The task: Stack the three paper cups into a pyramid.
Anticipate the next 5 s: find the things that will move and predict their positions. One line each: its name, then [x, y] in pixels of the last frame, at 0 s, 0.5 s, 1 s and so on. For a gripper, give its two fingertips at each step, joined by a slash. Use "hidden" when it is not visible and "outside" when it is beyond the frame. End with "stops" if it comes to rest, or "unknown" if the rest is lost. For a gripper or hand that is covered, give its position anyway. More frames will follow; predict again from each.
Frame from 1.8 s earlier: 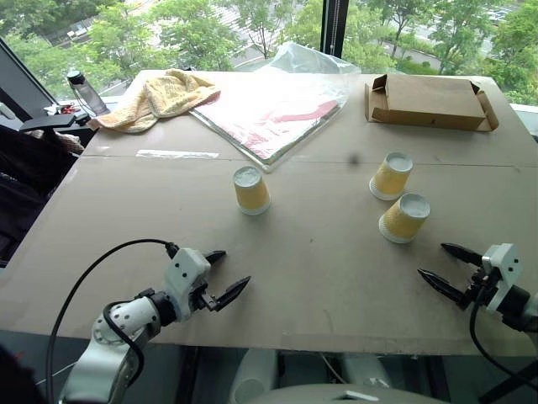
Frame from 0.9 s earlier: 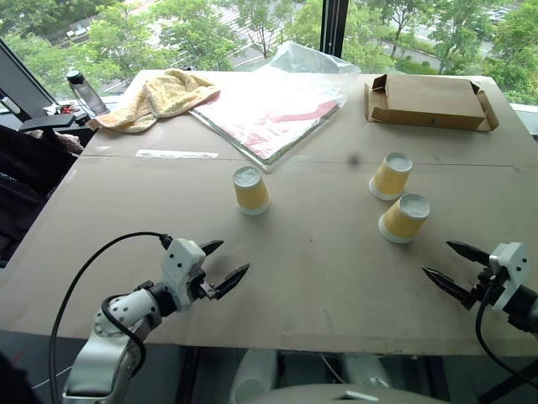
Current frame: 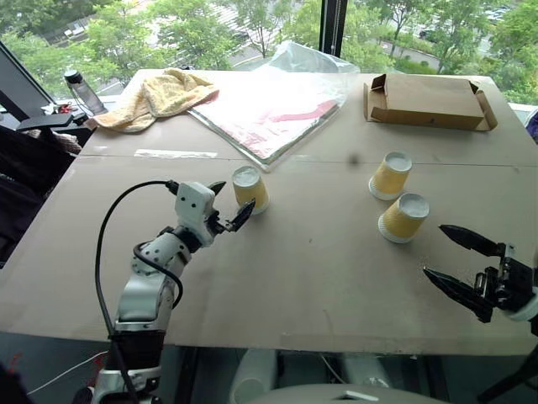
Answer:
yellow paper cup: [251, 191] [255, 189] [266, 202] [299, 232] [327, 247] [324, 247] stops
yellow paper cup: [404, 219] [404, 219] [404, 219] [404, 219] [404, 219] [404, 218] [404, 217] [402, 215] [401, 228] [369, 254] [369, 256]
left gripper: [226, 181]/[256, 199] [240, 175]/[271, 188] [258, 184]/[289, 197] [296, 212]/[320, 232] [324, 223]/[342, 251] [286, 209]/[302, 246] [248, 196]/[263, 241] [235, 198]/[246, 251] [241, 198]/[251, 251] [245, 206]/[253, 261] [245, 209]/[253, 264]
right gripper: [439, 226]/[422, 268] [436, 223]/[419, 263] [435, 222]/[418, 261] [441, 232]/[425, 273] [450, 241]/[434, 282] [442, 223]/[420, 256] [434, 204]/[407, 231] [424, 194]/[395, 217] [418, 212]/[397, 230] [383, 237]/[367, 259] [379, 235]/[360, 269]

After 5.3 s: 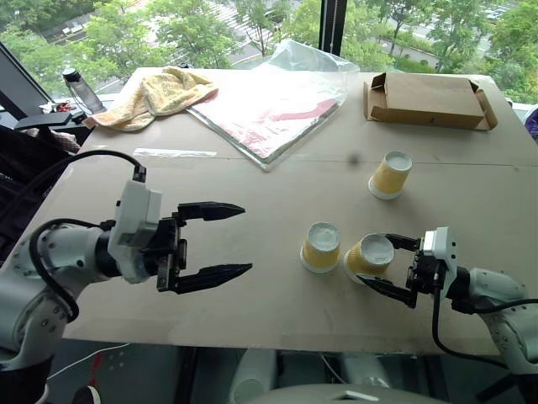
yellow paper cup: [391, 176] [391, 176] [391, 176] [391, 176] [393, 165] [388, 163] [371, 181] [351, 204] [351, 225] stops
left gripper: [245, 210]/[253, 265] [246, 209]/[253, 265] [247, 209]/[254, 263] [248, 180]/[257, 239] [250, 176]/[261, 232] [249, 174]/[261, 230] [245, 179]/[257, 232] [240, 186]/[250, 239] [243, 186]/[252, 240] [245, 186]/[252, 240] [241, 220]/[258, 257]
right gripper: [376, 235]/[356, 274] [369, 232]/[354, 272] [383, 242]/[372, 285] [430, 167]/[401, 190] [418, 155]/[387, 167] [405, 144]/[377, 157] [386, 157]/[364, 178] [365, 173]/[348, 206] [361, 194]/[348, 233] [357, 194]/[349, 242] [423, 252]/[410, 294]

